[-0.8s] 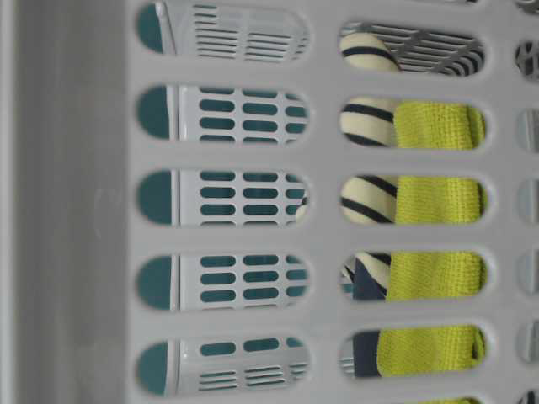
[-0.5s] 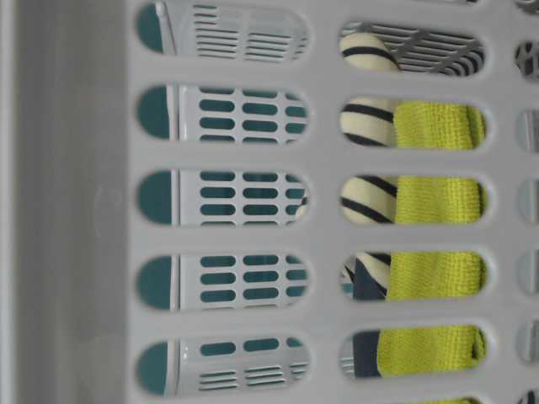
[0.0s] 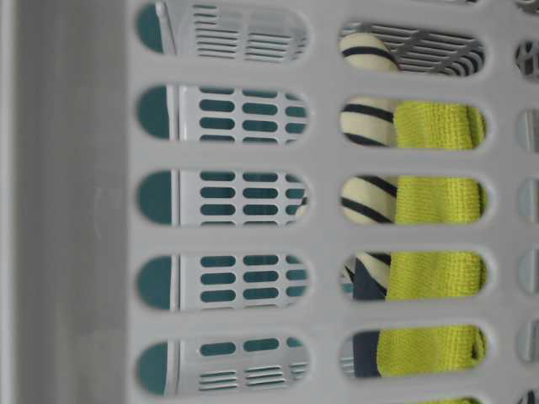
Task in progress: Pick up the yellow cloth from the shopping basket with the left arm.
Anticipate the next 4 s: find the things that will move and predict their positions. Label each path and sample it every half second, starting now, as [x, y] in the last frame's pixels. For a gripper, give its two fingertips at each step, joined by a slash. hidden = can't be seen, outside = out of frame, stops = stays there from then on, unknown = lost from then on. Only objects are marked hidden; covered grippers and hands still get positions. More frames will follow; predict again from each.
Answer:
yellow cloth: [435, 251] [435, 251] [437, 251] [439, 251] [437, 250] [333, 233] [164, 206] hidden hidden
black robot gripper: outside outside outside outside [477, 274]/[463, 305] [328, 256]/[324, 278] [105, 236]/[103, 257] outside outside

